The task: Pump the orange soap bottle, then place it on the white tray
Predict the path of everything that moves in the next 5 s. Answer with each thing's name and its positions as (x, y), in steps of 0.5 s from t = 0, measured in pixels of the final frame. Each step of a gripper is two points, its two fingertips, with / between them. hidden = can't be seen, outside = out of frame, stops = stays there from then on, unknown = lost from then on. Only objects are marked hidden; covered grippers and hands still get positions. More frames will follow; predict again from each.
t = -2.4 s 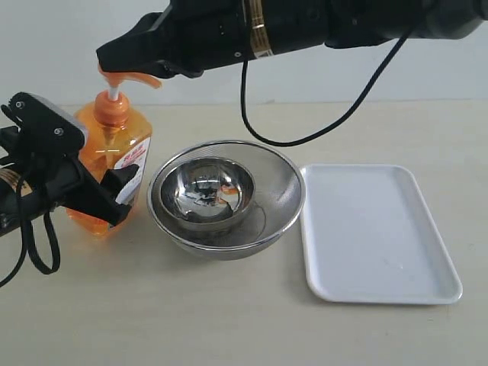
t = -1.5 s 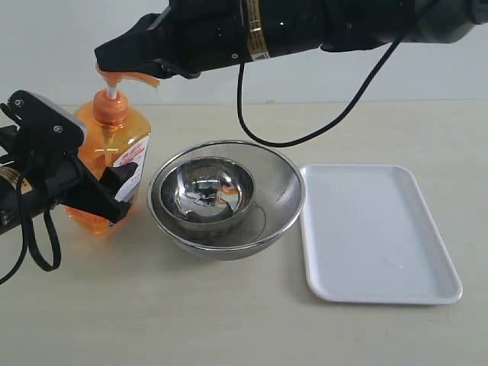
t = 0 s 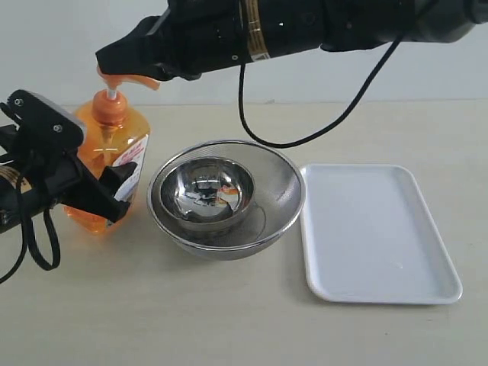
orange soap pump bottle: (108, 157) (111, 158) (111, 158) (111, 157) (111, 158) (110, 158) (110, 158) (108, 157) (103, 158) (100, 160) (91, 144)
robot's left gripper: (92, 139)/(134, 166) (95, 139)/(136, 167) (95, 139)/(136, 167) (94, 139)/(135, 167) (94, 139)/(135, 166) (93, 139)/(136, 165) (93, 140)/(136, 164) (92, 141)/(136, 162) (85, 145)/(130, 157) (81, 150)/(127, 156) (75, 138)/(122, 144)
robot's right gripper: (104, 72)/(104, 72) (113, 59)/(113, 59) (107, 68)/(107, 68) (105, 70)/(105, 70) (102, 52)/(122, 45) outside outside (423, 61)/(423, 61) (440, 126)/(440, 126) (440, 126)/(440, 126) (474, 122)/(474, 122)

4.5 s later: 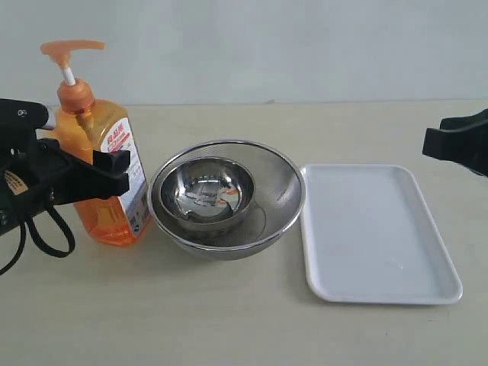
orange soap pump bottle: (100, 160) (91, 144) (78, 118) (81, 91) (95, 61) (213, 37) (343, 65) (388, 100) (389, 122) (381, 140) (375, 149)
robot's left gripper: (81, 150)/(127, 156) (75, 138)/(122, 144) (54, 106)/(105, 115) (51, 88)/(103, 98) (70, 38)/(120, 42) outside (336, 37)/(396, 50) (373, 75)/(429, 91) (378, 105)/(428, 127) (369, 120)/(416, 142) (363, 127)/(410, 148)
robot's right gripper: (440, 126)/(440, 126) (474, 122)/(474, 122) outside stops

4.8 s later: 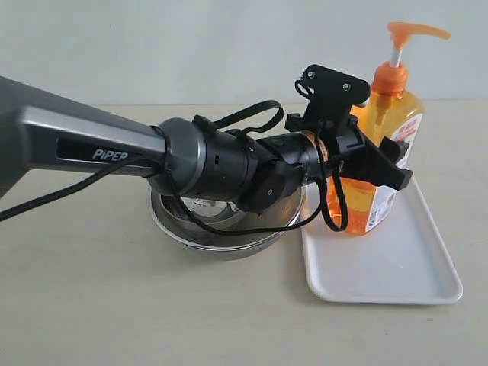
robot's left gripper: (364, 126)/(411, 147) (363, 127)/(410, 148) (369, 104)/(424, 125) (361, 102)/(434, 129) (359, 105)/(432, 133) (355, 117)/(426, 145) (357, 118)/(429, 145) (354, 124)/(425, 152) (348, 134)/(420, 157) (347, 136)/(418, 162) (342, 125)/(415, 155)

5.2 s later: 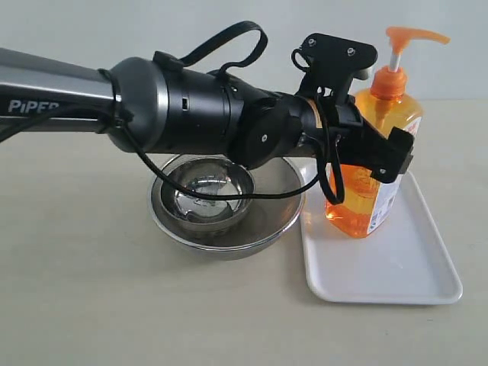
robot's left gripper: (340, 124)/(413, 155) (341, 122)/(416, 156) (297, 104)/(379, 143) (200, 130)/(280, 175) (152, 131)/(228, 178) (42, 64)/(120, 92) outside outside outside stops

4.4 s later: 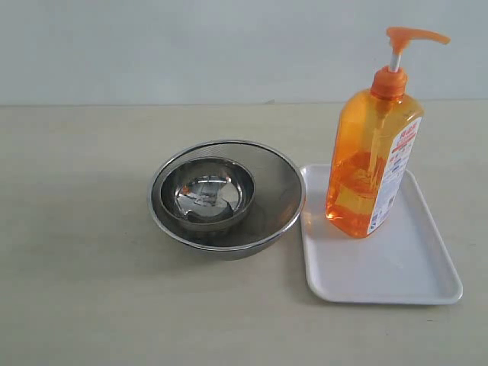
robot's right gripper: outside outside outside outside outside outside outside outside outside (444, 104)/(444, 104) (377, 209)/(377, 209)

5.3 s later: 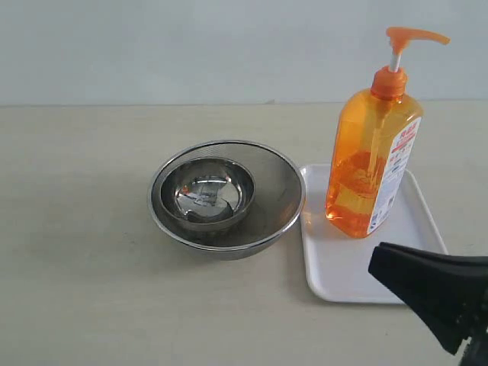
orange soap pump bottle: (375, 151) (375, 151) (375, 151) (375, 151) (373, 149) (371, 149) (368, 145) (367, 143) (366, 143) (364, 140) (359, 137)
robot's right gripper: (371, 253)/(371, 253) (412, 218)/(412, 218) (342, 190)/(418, 171) (328, 161)/(405, 158) (325, 139)/(401, 140) (333, 146)/(410, 146) (340, 148)/(399, 149) (325, 126)/(402, 127) (331, 125)/(410, 122) (313, 129)/(391, 109) (315, 139)/(390, 133)

